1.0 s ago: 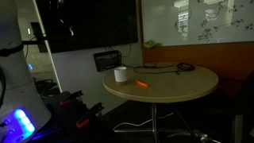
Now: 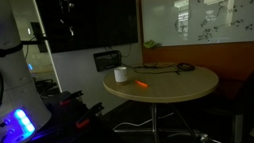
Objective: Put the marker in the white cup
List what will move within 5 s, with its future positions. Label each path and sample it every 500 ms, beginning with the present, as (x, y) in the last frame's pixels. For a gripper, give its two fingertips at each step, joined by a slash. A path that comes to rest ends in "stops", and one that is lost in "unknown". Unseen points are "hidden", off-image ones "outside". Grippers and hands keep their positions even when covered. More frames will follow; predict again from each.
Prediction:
orange marker: (142, 83) (142, 83) (142, 83) (142, 83) (142, 83) (142, 83) (142, 83) (142, 83) (141, 83) (141, 80) (138, 71)
gripper: (73, 13)/(66, 14) (102, 27)/(98, 26) (122, 44)/(122, 41) (123, 48)/(126, 46) (126, 49)/(129, 47) (134, 64)/(141, 60) (137, 74)/(146, 71) (138, 80)/(146, 77) (141, 84)/(143, 83) (142, 82)/(144, 82) (146, 67)/(147, 66)

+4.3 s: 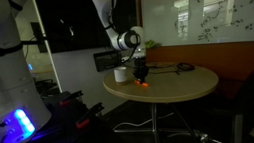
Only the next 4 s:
orange marker: (141, 83) (139, 74) (137, 65) (133, 59) (126, 61) (125, 62) (124, 66) (121, 73) (121, 74)
gripper: (142, 84)/(143, 83) (145, 73)/(147, 72) (146, 58)/(146, 58) (132, 58)/(132, 58) (127, 60)/(127, 60) (126, 61)/(126, 61) (125, 63)/(125, 62) (123, 66)/(123, 63) (117, 70)/(120, 65)

